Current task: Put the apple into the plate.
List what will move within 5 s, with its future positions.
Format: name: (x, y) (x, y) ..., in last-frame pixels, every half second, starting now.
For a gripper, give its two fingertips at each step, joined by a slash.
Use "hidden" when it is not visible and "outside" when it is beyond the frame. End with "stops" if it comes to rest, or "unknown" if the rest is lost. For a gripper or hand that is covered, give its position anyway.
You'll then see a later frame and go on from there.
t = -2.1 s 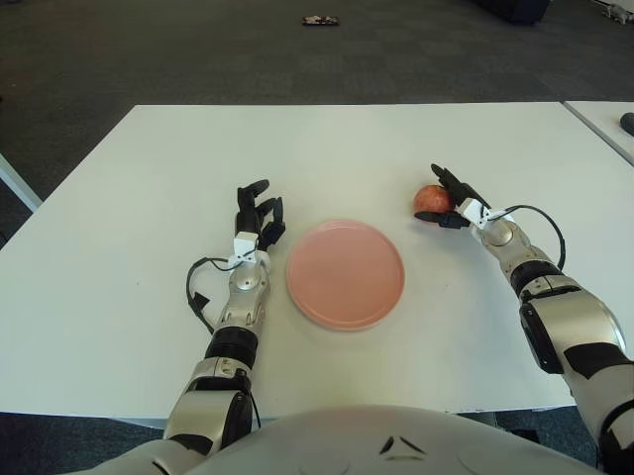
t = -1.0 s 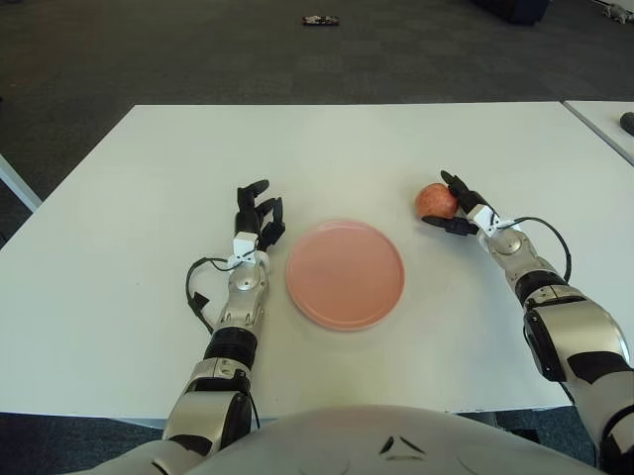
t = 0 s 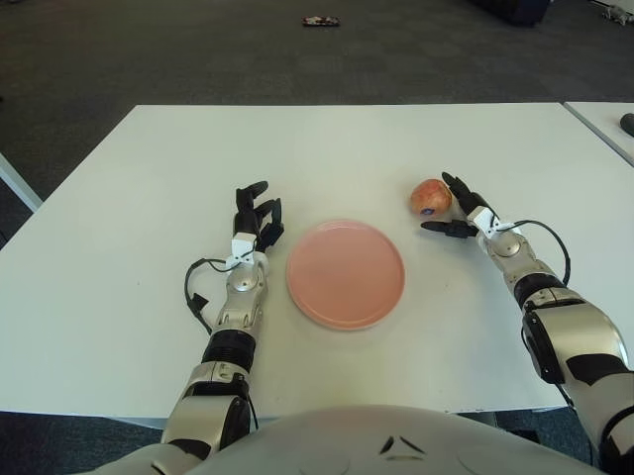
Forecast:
right gripper: (421, 225)/(443, 173) (420, 225)/(443, 173) (420, 223)/(444, 171) (419, 219)/(446, 169) (416, 217)/(442, 168) (410, 216)/(434, 167) (405, 216)/(428, 166) (404, 217)/(426, 166) (404, 217)/(424, 168) (406, 212)/(421, 174) (408, 207)/(425, 176)

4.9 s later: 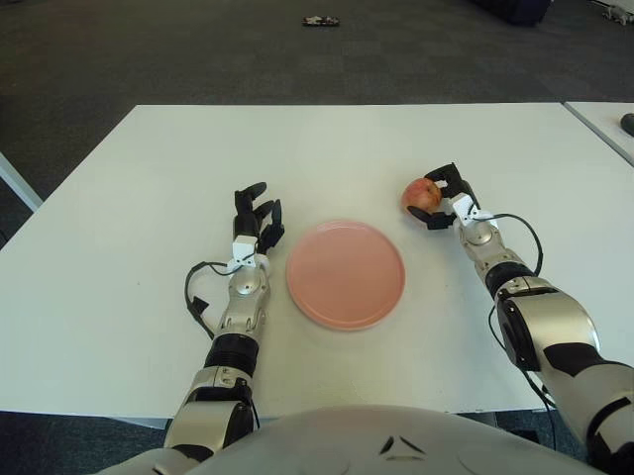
red-yellow apple: (422, 198) (423, 198) (425, 198) (430, 193) (434, 173) (439, 152) (431, 140) (422, 155) (400, 185) (376, 206) (349, 234)
right gripper: (408, 207)/(425, 176) (409, 207)/(425, 176) (412, 205)/(428, 176) (420, 197)/(433, 171) (426, 180)/(436, 148) (431, 162)/(438, 126) (425, 158)/(432, 110) (415, 178)/(418, 125) (402, 212)/(397, 157) (396, 236)/(382, 186) (397, 256)/(374, 212)

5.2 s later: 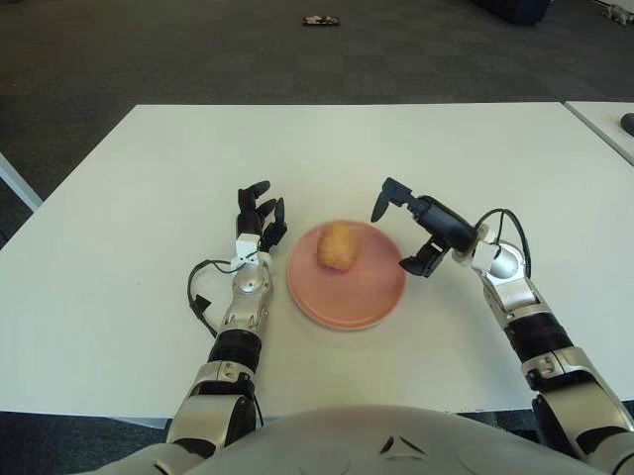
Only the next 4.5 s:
red-yellow apple: (338, 247) (322, 260) (327, 269) (356, 277) (369, 284) (369, 289) (369, 294) (366, 293) (363, 292) (361, 291)

